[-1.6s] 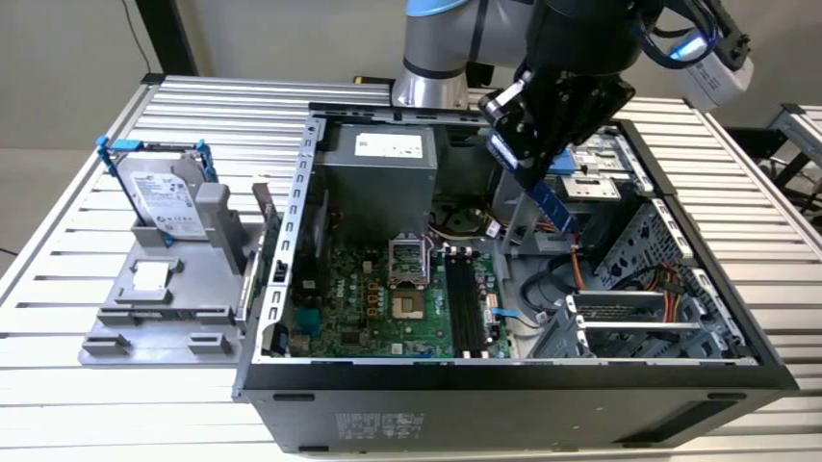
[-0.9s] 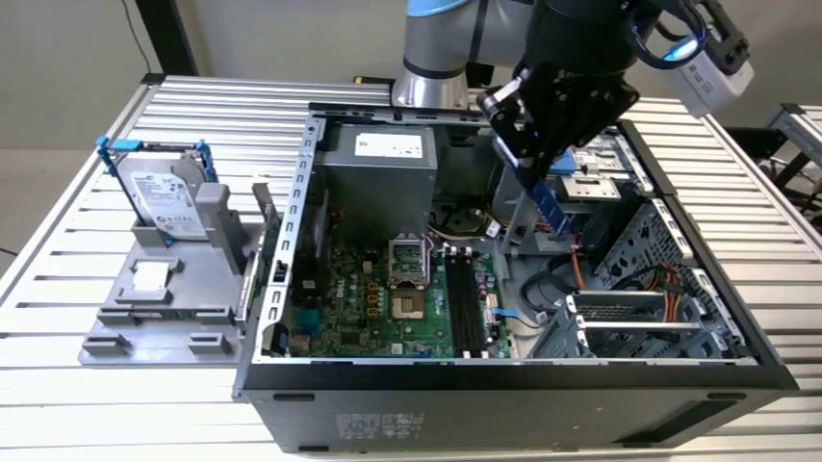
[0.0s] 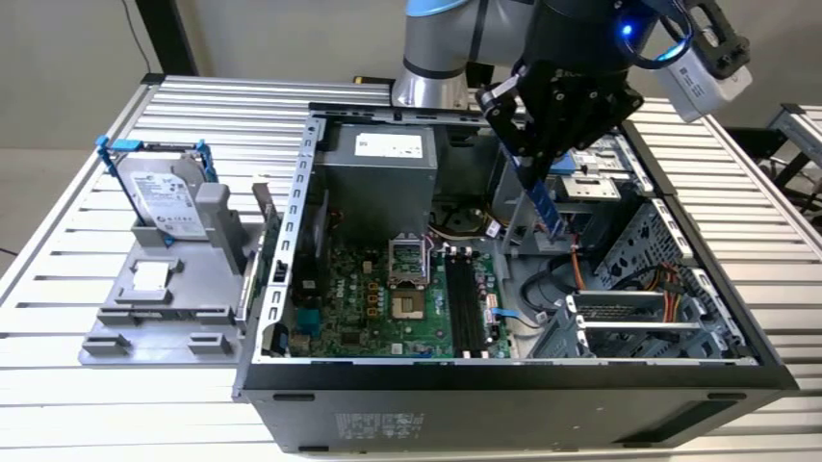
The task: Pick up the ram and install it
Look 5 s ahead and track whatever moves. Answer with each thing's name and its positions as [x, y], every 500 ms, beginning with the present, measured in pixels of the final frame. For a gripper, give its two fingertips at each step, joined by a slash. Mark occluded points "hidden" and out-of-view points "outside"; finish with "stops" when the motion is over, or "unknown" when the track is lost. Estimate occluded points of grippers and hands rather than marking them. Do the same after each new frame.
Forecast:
blue RAM stick: [530, 182] [530, 183] [530, 184] [530, 185] [530, 187] [529, 188] [529, 191] [528, 194] [527, 197] [527, 200] [524, 204]
gripper: [529, 180]/[529, 180] [529, 180]/[529, 180] [529, 180]/[529, 180] [530, 180]/[530, 180] [529, 180]/[529, 180] [529, 183]/[529, 183] [527, 187]/[527, 187] [526, 191]/[526, 191] [526, 194]/[526, 194] stops

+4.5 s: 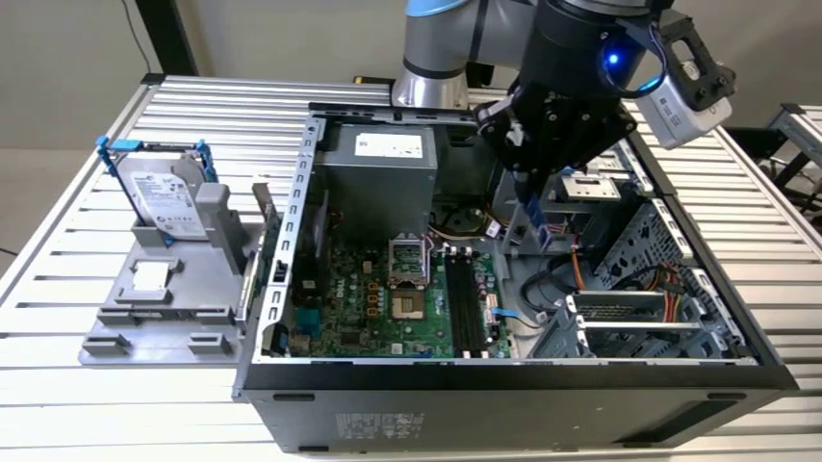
blue RAM stick: [527, 200] [524, 204] [522, 209] [520, 213] [520, 213] [520, 214] [520, 216] [518, 221] [515, 226] [513, 232] [511, 237]
gripper: [526, 195]/[526, 195] [524, 198]/[524, 198] [522, 204]/[522, 204] [521, 207]/[521, 207] [521, 207]/[521, 207] [521, 207]/[521, 207] [520, 209]/[520, 209] [518, 215]/[518, 215] [516, 221]/[516, 221] [514, 227]/[514, 227] [513, 233]/[513, 233]

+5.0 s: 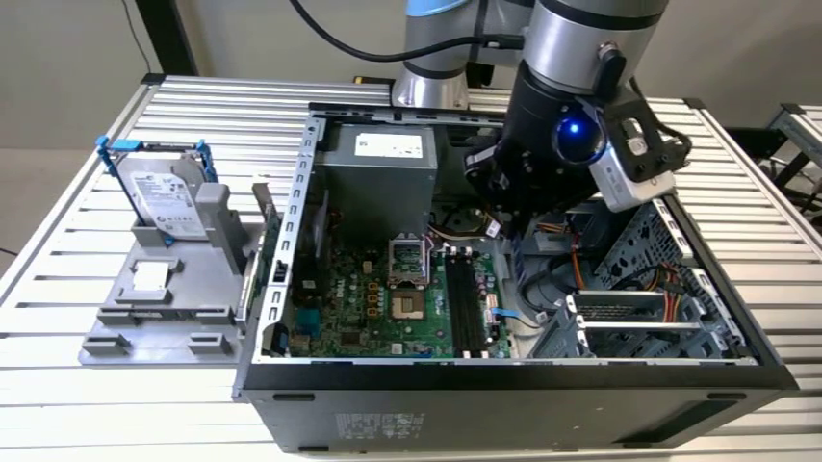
blue RAM stick: [511, 237] [509, 242] [507, 246] [506, 251] [504, 255] [502, 260] [500, 264] [497, 268] [495, 272] [491, 275] [490, 279]
gripper: [513, 233]/[513, 233] [510, 239]/[510, 239] [506, 244]/[506, 244] [505, 246]/[505, 246] [504, 248]/[504, 248] [502, 253]/[502, 253] [500, 258]/[500, 258] [498, 261]/[498, 261] [495, 264]/[495, 264] [491, 267]/[491, 267] [489, 271]/[489, 271]

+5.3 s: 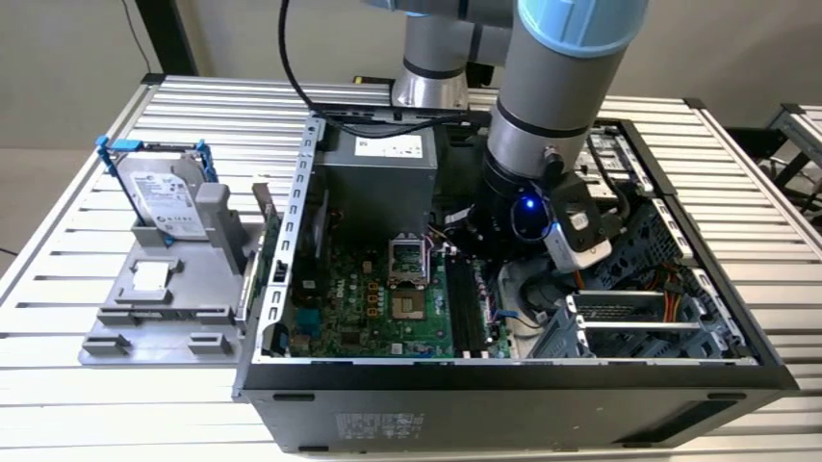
blue RAM stick: [489, 282] [489, 286] [488, 289] [488, 291] [487, 293] [487, 294] stops
gripper: [488, 274]/[488, 274] [487, 277]/[487, 277] [486, 282]/[486, 282] [485, 286]/[485, 286] stops

